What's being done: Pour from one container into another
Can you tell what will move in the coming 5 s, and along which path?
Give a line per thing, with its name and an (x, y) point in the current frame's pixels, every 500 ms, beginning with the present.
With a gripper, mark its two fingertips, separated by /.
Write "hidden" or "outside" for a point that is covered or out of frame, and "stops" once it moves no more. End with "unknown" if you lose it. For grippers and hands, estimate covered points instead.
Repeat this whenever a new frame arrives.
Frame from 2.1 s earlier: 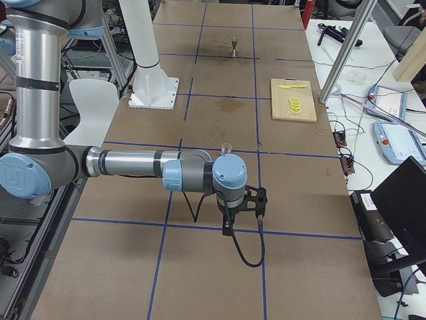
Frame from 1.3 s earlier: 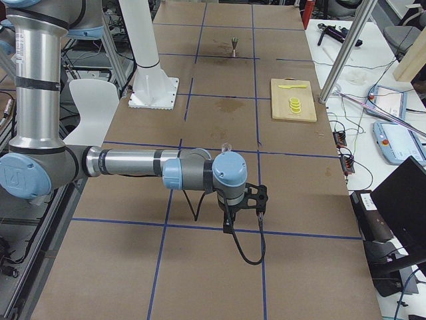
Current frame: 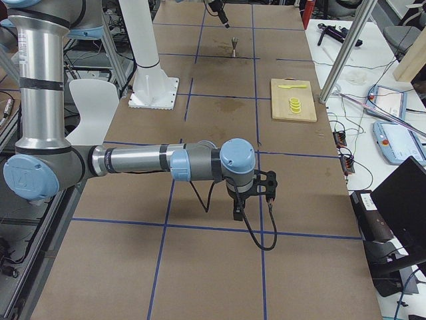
metal jigger: (234, 47) (234, 47) (234, 47) (234, 47) (234, 47) (234, 47) (234, 47) (234, 47) (237, 44) (241, 39) (246, 40)
robot's left gripper: (228, 23)/(229, 29) (221, 36)/(223, 42) (226, 45)/(228, 51) (230, 46)/(232, 54) (232, 48)/(234, 54) (234, 47)/(236, 52) (235, 47)/(237, 52) (236, 49)/(237, 52) (238, 48)/(238, 50) (243, 42)/(243, 43) (248, 42)/(248, 44)
robot's right gripper: (242, 191)/(240, 215) (245, 186)/(242, 210) (247, 182)/(245, 207) (247, 182)/(245, 206) (247, 182)/(244, 206) (247, 181)/(245, 205) (247, 181)/(245, 205) (247, 181)/(245, 205) (247, 181)/(245, 205) (247, 172)/(246, 195) (244, 145)/(243, 165)

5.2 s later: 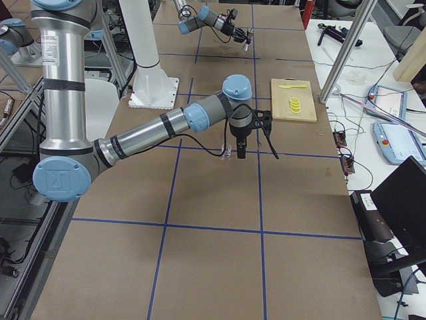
metal jigger: (248, 40) (248, 45) (247, 50) (246, 55) stops
robot's left gripper: (250, 43)/(250, 45) (249, 49)/(248, 51) (249, 56)/(247, 58) (248, 59)/(247, 61) stops
robot's right gripper: (243, 139)/(243, 158) (241, 128)/(241, 145) (236, 119)/(235, 135) (230, 123)/(231, 139) (229, 131)/(231, 146) (227, 140)/(228, 153) (226, 142)/(228, 155) (227, 145)/(229, 157) stops

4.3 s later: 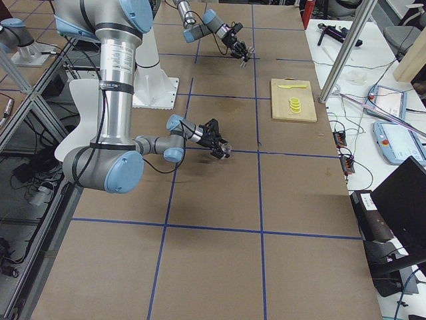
small clear glass cup: (226, 151) (226, 149) (226, 148) (228, 142) (232, 127) (238, 108) (244, 89) (245, 83) (245, 81) stops
metal jigger: (248, 57) (248, 57) (248, 57) (248, 58) (246, 62) (242, 68) (238, 74) (236, 78) (235, 80) stops
robot's left gripper: (249, 61)/(248, 63) (249, 61)/(248, 63) (249, 61)/(248, 63) (250, 61)/(248, 63) (249, 66)/(247, 68) (243, 72)/(241, 73) (238, 79)/(236, 81) (236, 85)/(233, 86) (236, 86)/(233, 87) stops
robot's right gripper: (228, 145)/(229, 157) (228, 146)/(230, 157) (229, 149)/(230, 155) (229, 139)/(231, 146) (233, 127)/(237, 132) (241, 104)/(246, 108) (244, 87)/(250, 89) (247, 83)/(254, 84) (247, 82)/(253, 82) (244, 80)/(251, 80) (243, 80)/(250, 80)

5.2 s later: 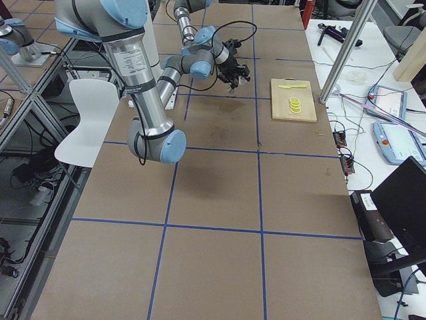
small clear glass cup: (243, 78) (242, 78) (243, 77) (243, 76) (244, 75) (244, 74) (244, 73) (245, 71) (246, 70) stops
robot's right gripper: (242, 81)/(249, 81) (241, 82)/(248, 80) (242, 81)/(249, 80) (243, 79)/(250, 77) (243, 79)/(250, 75) (243, 79)/(250, 75) (244, 77)/(251, 73) (246, 75)/(252, 70) (247, 75)/(253, 69) stops

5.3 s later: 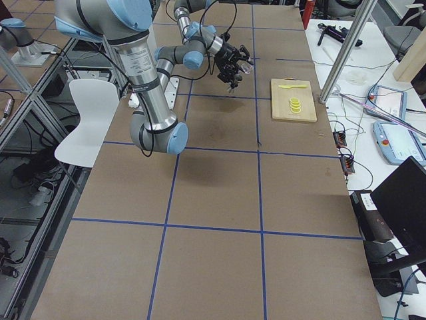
small clear glass cup: (245, 67) (244, 66) (243, 66) (244, 66) (247, 68) (247, 79) (246, 91) (245, 102) (243, 113) (243, 122) (243, 128)
metal jigger: (234, 83) (234, 83) (234, 82) (234, 81) (235, 78) (241, 66) (244, 55) (244, 43) (244, 32) (241, 31) (237, 37)
robot's left gripper: (237, 88)/(234, 89) (237, 88)/(234, 89) (237, 87)/(234, 88) (237, 86)/(234, 88) (237, 83)/(234, 84) (244, 70)/(242, 71) (252, 56)/(250, 57) (251, 42)/(251, 44) (247, 32)/(247, 33) (243, 33)/(243, 34) (238, 39)/(238, 40)
robot's right gripper: (247, 72)/(253, 65) (245, 71)/(251, 65) (244, 69)/(251, 63) (244, 70)/(250, 66) (248, 69)/(254, 68) (248, 78)/(254, 80) (249, 94)/(252, 99) (249, 106)/(249, 113) (246, 116)/(246, 124) (246, 123)/(246, 131) (245, 130)/(245, 138)

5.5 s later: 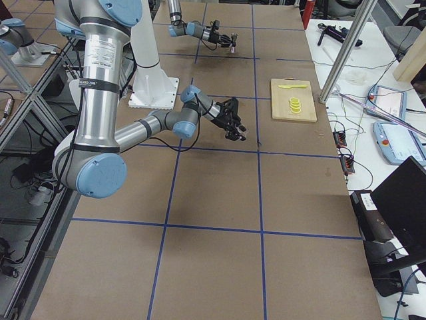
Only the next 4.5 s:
small clear glass cup: (242, 133) (242, 134) (241, 134) (240, 136) (239, 136) (238, 137) (233, 140) (227, 143) (223, 145) (223, 146)
robot's left gripper: (235, 46)/(235, 47) (234, 48)/(234, 50) (234, 47)/(233, 51) (231, 47)/(229, 54) (227, 46)/(224, 54) (222, 44)/(218, 50) (222, 37)/(217, 42) (224, 28)/(218, 33) stops
robot's right gripper: (246, 132)/(245, 140) (245, 133)/(245, 141) (245, 133)/(244, 141) (244, 134)/(243, 142) (243, 133)/(242, 141) (242, 135)/(241, 143) (235, 141)/(235, 149) (228, 143)/(228, 150) (227, 145)/(227, 152) (226, 139)/(226, 152)

